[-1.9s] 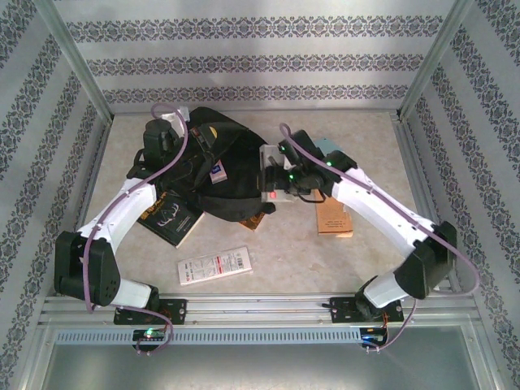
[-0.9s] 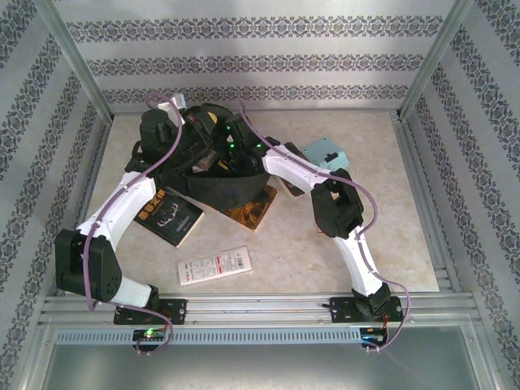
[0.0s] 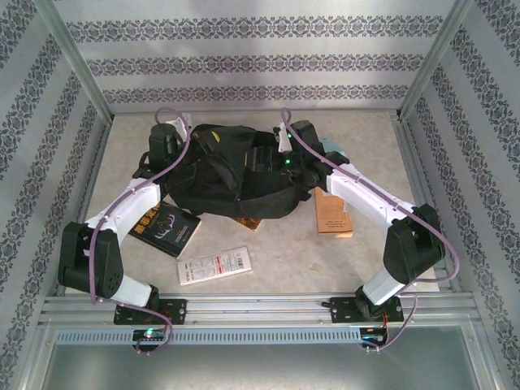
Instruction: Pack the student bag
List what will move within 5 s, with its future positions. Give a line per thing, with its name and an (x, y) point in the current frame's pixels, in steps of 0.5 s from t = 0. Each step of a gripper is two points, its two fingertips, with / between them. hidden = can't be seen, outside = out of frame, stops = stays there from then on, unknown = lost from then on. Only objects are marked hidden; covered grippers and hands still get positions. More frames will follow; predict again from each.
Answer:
black backpack: (227, 171) (218, 148) (212, 136) (217, 147) (219, 149) (218, 149) (216, 149) (214, 149) (211, 150) stops
light blue calculator: (325, 158) (325, 158) (325, 158) (325, 158) (325, 158) (325, 158) (324, 163) (318, 169) (311, 176) (305, 182) (305, 181)
orange book: (333, 211) (333, 211) (333, 211) (333, 211) (333, 211) (333, 211) (333, 212) (333, 216) (332, 220) (331, 224) (331, 224)
dark red Three Days to See book: (297, 171) (297, 171) (297, 171) (297, 171) (297, 171) (297, 171) (293, 173) (287, 178) (280, 183) (274, 188) (274, 188)
blue and amber picture-cover book: (239, 199) (239, 199) (239, 199) (239, 199) (239, 199) (239, 199) (239, 199) (232, 200) (223, 202) (214, 204) (214, 204)
robot's left gripper: (216, 137)/(217, 137) (220, 100)/(221, 99) (215, 85)/(216, 85) (216, 128)/(216, 128) (217, 135)/(219, 134) (238, 122)/(256, 123) (279, 138)/(295, 141) (290, 160)/(303, 158) (286, 181)/(294, 179) (272, 164)/(283, 159) (263, 167)/(274, 163)
robot's right gripper: (249, 159)/(271, 162) (272, 171)/(293, 176) (218, 170)/(238, 173) (238, 181)/(259, 182) (298, 127)/(321, 138) (330, 127)/(349, 141) (322, 141)/(339, 154) (315, 161)/(331, 176) (311, 159)/(324, 176) (295, 161)/(308, 178) (300, 173)/(313, 182)

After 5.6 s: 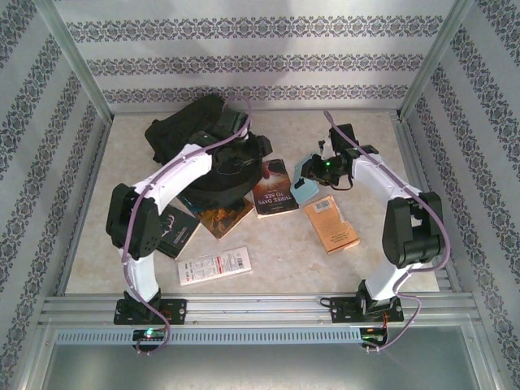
light blue calculator: (305, 179) (276, 161) (256, 160) (250, 171) (245, 171) (248, 169) (244, 168) (238, 168) (239, 165) (252, 162) (278, 159)
robot's left gripper: (257, 156)/(269, 150) (238, 151)/(250, 140) (229, 166)/(238, 150) (221, 169)/(229, 153) (230, 166)/(232, 159) (233, 162)/(233, 159) (229, 161)/(230, 159) (223, 158)/(224, 157) (224, 155)/(225, 153) (224, 158)/(226, 154) (208, 142)/(221, 138)
robot's right gripper: (303, 176)/(309, 178) (280, 171)/(287, 169) (263, 174)/(269, 167) (252, 185)/(255, 178) (248, 184)/(250, 178) (247, 186)/(252, 174) (247, 200)/(261, 173) (274, 169)/(296, 162) (258, 170)/(266, 176) (257, 170)/(258, 171) (299, 165)/(300, 166)

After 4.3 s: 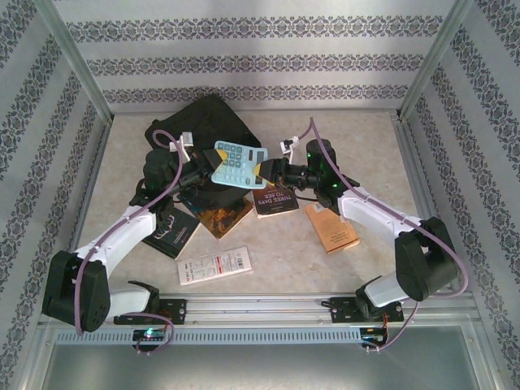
black backpack: (209, 150) (209, 150) (209, 150) (209, 150) (208, 151) (206, 152) (214, 161) (214, 161) (215, 161) (216, 161) (221, 162)
light blue calculator: (240, 165) (270, 158) (291, 162) (302, 161) (299, 163) (285, 167) (256, 168) (253, 164) (248, 164) (242, 163) (229, 151)
robot's left gripper: (224, 156)/(225, 154) (218, 146)/(226, 142) (214, 156)/(231, 158) (224, 173)/(240, 179) (231, 172)/(231, 173) (220, 144)/(220, 144) (226, 145)/(235, 146) (213, 146)/(233, 149) (216, 162)/(228, 165) (217, 141)/(218, 141) (225, 129)/(227, 129)
robot's right gripper: (254, 171)/(257, 174) (284, 167)/(285, 168) (305, 170)/(306, 171) (314, 170)/(315, 172) (314, 171)/(315, 172) (299, 174)/(300, 175) (270, 172)/(271, 173) (266, 168)/(267, 170) (264, 168)/(265, 169) (259, 171)/(260, 173) (242, 149)/(244, 152)

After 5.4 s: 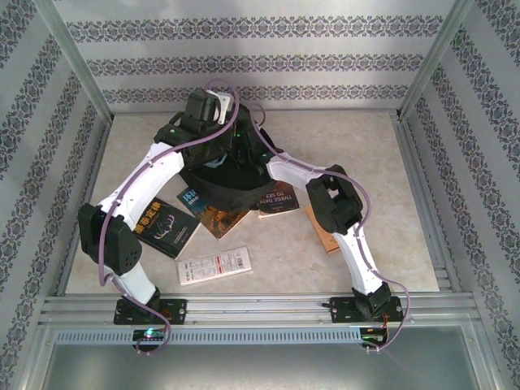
flat white pack with red print: (214, 266) (214, 266) (214, 266) (214, 266) (214, 266) (214, 266) (214, 266) (214, 266) (213, 266) (212, 267) (226, 246)
robot's left gripper: (230, 128)/(231, 128) (225, 125)/(227, 125) (230, 141)/(244, 140) (214, 153)/(230, 151) (188, 237)/(206, 227) (178, 268)/(197, 258) (177, 278)/(195, 268) (177, 279)/(195, 268) (177, 278)/(195, 268) (177, 278)/(194, 269) (182, 256)/(202, 245)
robot's right gripper: (222, 141)/(230, 152) (226, 151)/(241, 159) (257, 174)/(275, 176) (261, 207)/(278, 204) (250, 249)/(267, 244) (245, 253)/(262, 251) (236, 257)/(250, 257) (238, 258)/(246, 260) (244, 257)/(254, 258) (233, 258)/(240, 259) (245, 241)/(245, 241)

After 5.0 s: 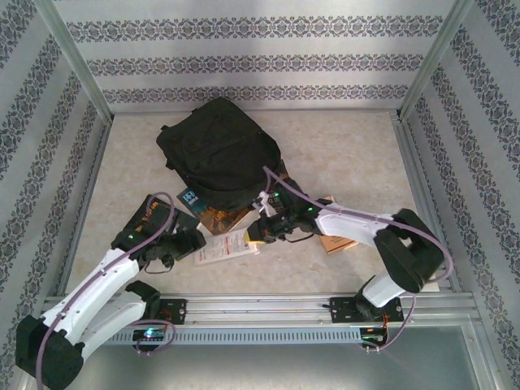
flat white pack with red print: (226, 246) (266, 184) (308, 174) (324, 173) (317, 173) (308, 172) (295, 165) (280, 157) (265, 149) stops
robot's left gripper: (183, 255)/(202, 244) (195, 191)/(218, 189) (229, 154)/(249, 162) (221, 134)/(242, 145) (222, 142)/(232, 147) (226, 134)/(227, 135) (215, 121)/(216, 120) (219, 123)/(229, 120) (224, 128)/(248, 133) (220, 152)/(243, 159) (228, 147)/(250, 158)
robot's right gripper: (246, 240)/(246, 241) (291, 192)/(291, 192) (333, 181)/(333, 182) (335, 184)/(335, 184) (334, 184)/(334, 185) (320, 182)/(320, 182) (314, 173)/(314, 173) (292, 163)/(292, 163) (282, 154)/(282, 154) stops

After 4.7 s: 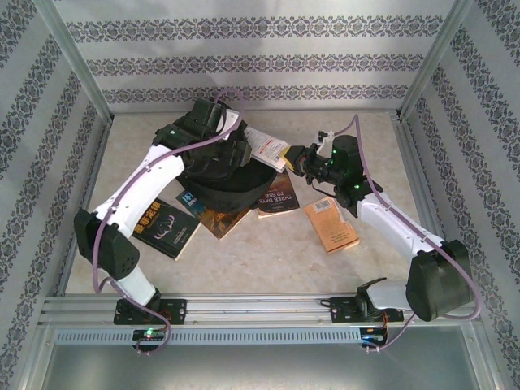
black backpack: (218, 158) (217, 158) (217, 158) (224, 163) (227, 167) (222, 165) (221, 164) (226, 168) stops
flat white pack with red print: (263, 148) (263, 151) (261, 155) (255, 158) (238, 158) (212, 155) (203, 158) (203, 163) hidden hidden hidden
orange book: (331, 224) (331, 224) (331, 224) (331, 224) (331, 224) (331, 224) (331, 224) (331, 224) (329, 225) (322, 227) (307, 231)
robot's left gripper: (223, 146)/(246, 154) (227, 155)/(248, 165) (232, 155)/(233, 155) (225, 127)/(226, 127) (231, 132)/(232, 132) (215, 123)/(216, 123) (207, 123)/(208, 123) (212, 135)/(213, 135) (234, 153)/(235, 153) stops
robot's right gripper: (281, 154)/(281, 155) (277, 157)/(277, 157) (281, 164)/(281, 165) (278, 177)/(278, 177) (259, 165)/(259, 166) (219, 149)/(225, 155) (222, 149)/(237, 160) (268, 163)/(287, 170) (332, 200)/(354, 217) (317, 215)/(338, 231) (308, 228)/(324, 238)

